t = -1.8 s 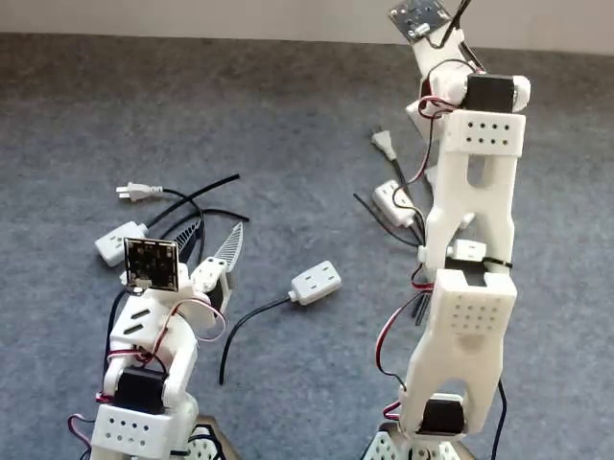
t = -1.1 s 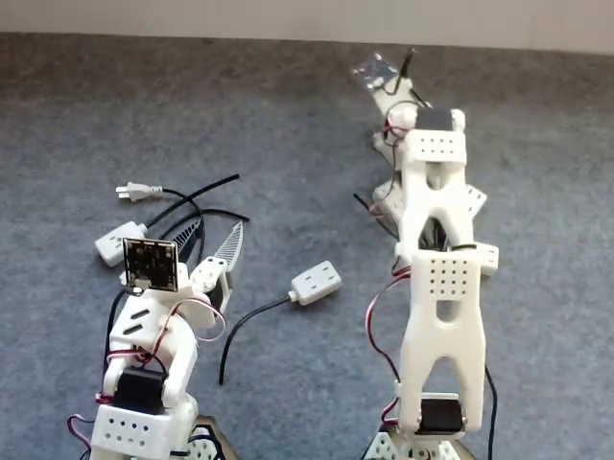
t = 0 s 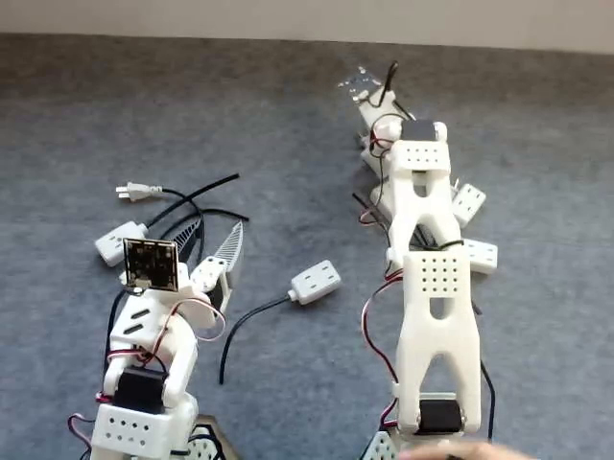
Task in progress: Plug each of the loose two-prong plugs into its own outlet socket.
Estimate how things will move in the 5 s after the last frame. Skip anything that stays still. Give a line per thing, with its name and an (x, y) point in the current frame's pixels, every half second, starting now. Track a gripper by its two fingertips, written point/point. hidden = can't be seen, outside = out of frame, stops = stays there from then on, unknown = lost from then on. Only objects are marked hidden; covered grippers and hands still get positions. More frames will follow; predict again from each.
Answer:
white outlet socket with black cord: (451, 238) (451, 238) (451, 238) (451, 238) (451, 238) (451, 238) (451, 238) (451, 238) (451, 238) (451, 234) (451, 224)
right gripper: (388, 165)/(400, 156) (436, 128)/(451, 120) (480, 127)/(499, 118) (489, 201)/(510, 192) (452, 309)/(470, 299) (436, 354)/(453, 343) (436, 352)/(462, 330) (425, 352)/(460, 326) (418, 349)/(451, 330) (422, 333)/(450, 319) (421, 309)/(446, 296)

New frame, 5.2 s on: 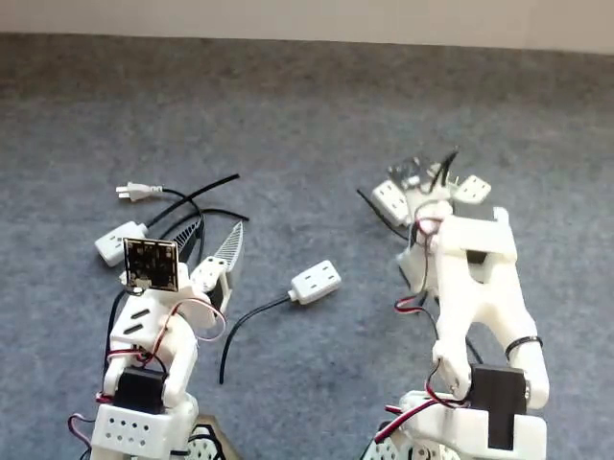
white outlet socket with black cord: (451, 220) hidden (376, 237) (378, 238) stops
left gripper: (200, 221)/(241, 222) (200, 221)/(241, 222) (200, 221)/(241, 222) (189, 222)/(230, 222) (179, 222)/(220, 221) (190, 246)/(228, 252) (209, 278)/(243, 296) (219, 346)/(246, 371) (225, 362)/(251, 388) (226, 361)/(251, 386) (228, 362)/(245, 381)
right gripper: (420, 299)/(445, 287) (417, 277)/(432, 271) (393, 276)/(408, 268) (408, 287)/(423, 281) (422, 299)/(437, 294) (439, 316)/(453, 316) (437, 339)/(450, 338) stops

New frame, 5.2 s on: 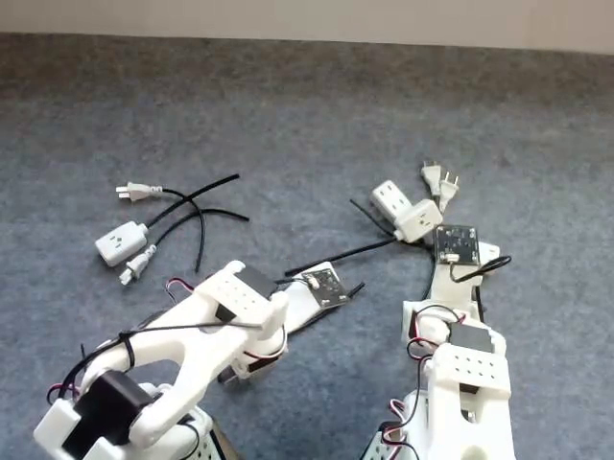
white two-prong plug with black cord: (286, 336) (325, 233) (336, 129) (210, 48) (84, 120) (78, 213) (117, 266) (157, 302) (190, 328) (193, 317) hidden
left gripper: (229, 362)/(241, 377) (256, 274)/(270, 288) (272, 176)/(292, 189) (212, 70)/(253, 73) (105, 100)/(150, 93) (79, 160)/(124, 151) (111, 207)/(157, 204) (164, 237)/(210, 243) (215, 256)/(261, 270) (249, 237)/(292, 251) (263, 234)/(289, 240)
right gripper: (436, 343)/(450, 343) (435, 345)/(449, 345) (435, 347)/(448, 347) (435, 347)/(448, 347) (432, 346)/(445, 345) (421, 310)/(432, 308) (389, 273)/(399, 270) (345, 248)/(354, 244) (308, 224)/(315, 220) (297, 205)/(304, 201) (295, 183)/(303, 179)

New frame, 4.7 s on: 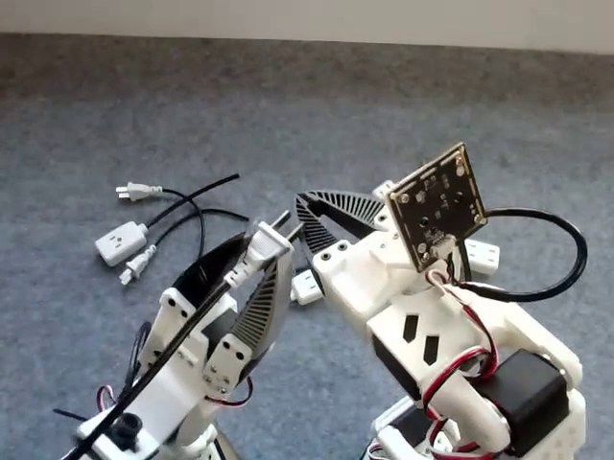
white two-prong plug with black cord: (197, 314) hidden (326, 324) stops
left gripper: (247, 233)/(290, 248) (274, 235)/(288, 234) (219, 183)/(230, 179) (176, 192)/(182, 191) (178, 223)/(185, 220) (223, 286)/(251, 300) (303, 360)/(350, 375) (331, 381)/(378, 403) (320, 345)/(353, 357) (318, 347)/(338, 356) (324, 363)/(345, 373)
right gripper: (296, 196)/(303, 193) (295, 174)/(302, 171) (341, 179)/(349, 174) (442, 218)/(450, 214) (462, 287)/(471, 287) (456, 331)/(464, 332) (465, 355)/(473, 357) stops

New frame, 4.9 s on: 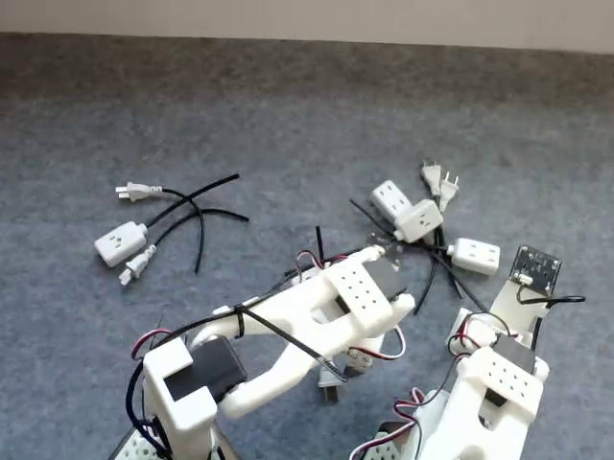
white two-prong plug with black cord: (326, 324) (326, 324) (326, 324) (320, 329) (311, 287) (244, 243) (199, 225) (205, 235) stops
white outlet socket with black cord: (382, 238) (382, 238) (382, 238) (382, 238) (385, 228) (394, 212) (401, 201) stops
left gripper: (324, 366)/(345, 377) (321, 351)/(343, 361) (319, 352)/(340, 363) (308, 350)/(325, 362) (297, 311)/(313, 321) (233, 272)/(249, 277) (188, 253)/(206, 254) (191, 261)/(223, 266) (190, 267)/(244, 278) (190, 269)/(240, 279) (188, 269)/(223, 276)

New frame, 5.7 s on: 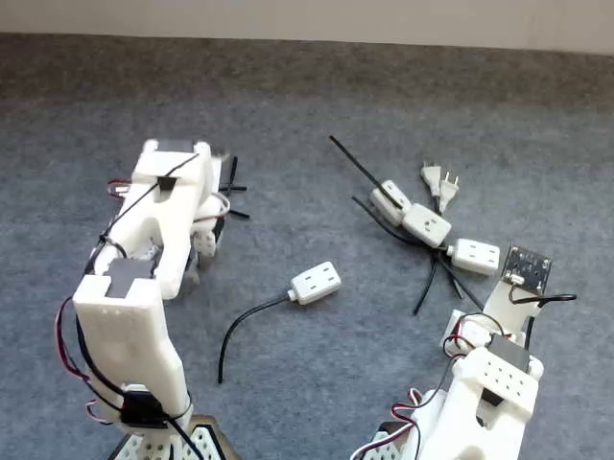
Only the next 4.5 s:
white two-prong plug with black cord: (209, 232) (199, 124) (158, 116) (121, 164) (145, 180) (180, 187) (189, 191) (192, 200) (173, 195) (187, 197)
left gripper: (184, 269)/(200, 272) (188, 183)/(205, 184) (182, 152)/(193, 141) (177, 165)/(181, 141) (207, 183)/(213, 160) (249, 197)/(258, 176) (259, 201)/(270, 181) (263, 205)/(273, 186) (247, 196)/(256, 174) (259, 202)/(270, 182)
right gripper: (463, 356)/(471, 358) (463, 356)/(471, 358) (463, 356)/(471, 358) (457, 351)/(465, 353) (421, 321)/(429, 321) (374, 280)/(383, 277) (355, 241)/(363, 237) (349, 226)/(358, 222) (357, 251)/(366, 247) (332, 243)/(341, 239)

